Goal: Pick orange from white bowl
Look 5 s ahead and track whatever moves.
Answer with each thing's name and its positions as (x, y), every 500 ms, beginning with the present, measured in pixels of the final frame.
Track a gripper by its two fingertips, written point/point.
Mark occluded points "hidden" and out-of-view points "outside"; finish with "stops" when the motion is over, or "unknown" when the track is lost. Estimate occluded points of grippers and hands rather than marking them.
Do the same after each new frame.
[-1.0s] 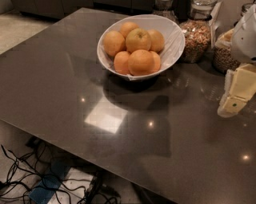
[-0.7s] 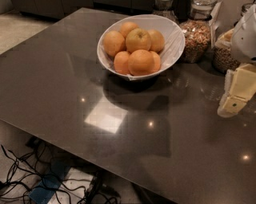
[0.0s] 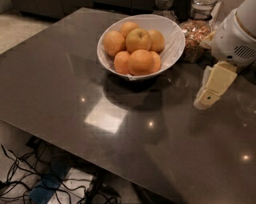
robot gripper with yellow fingers: (199, 106)/(202, 44) (175, 94)/(190, 39) (164, 89)/(185, 40) (158, 87)/(181, 40) (152, 85)/(176, 41) (140, 80)/(166, 40) (129, 77)/(156, 41) (121, 76)/(149, 42) (120, 76)/(148, 44) (122, 77)/(149, 45) (124, 76)/(150, 45)

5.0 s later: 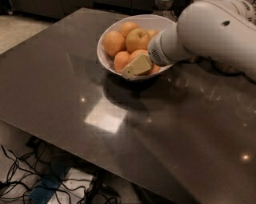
orange: (141, 63) (141, 63) (141, 63) (141, 63) (141, 63) (141, 63) (141, 63) (141, 63) (145, 57) (149, 46) (154, 42)
robot gripper with yellow fingers: (124, 76)/(150, 45) (126, 76)/(151, 46) (126, 75)/(151, 47) (126, 74)/(150, 48) (126, 73)/(148, 48) (127, 72)/(147, 50) (128, 71)/(144, 54) (128, 71)/(144, 54) (131, 67)/(148, 49) (135, 57)/(153, 35) (141, 54)/(158, 28)

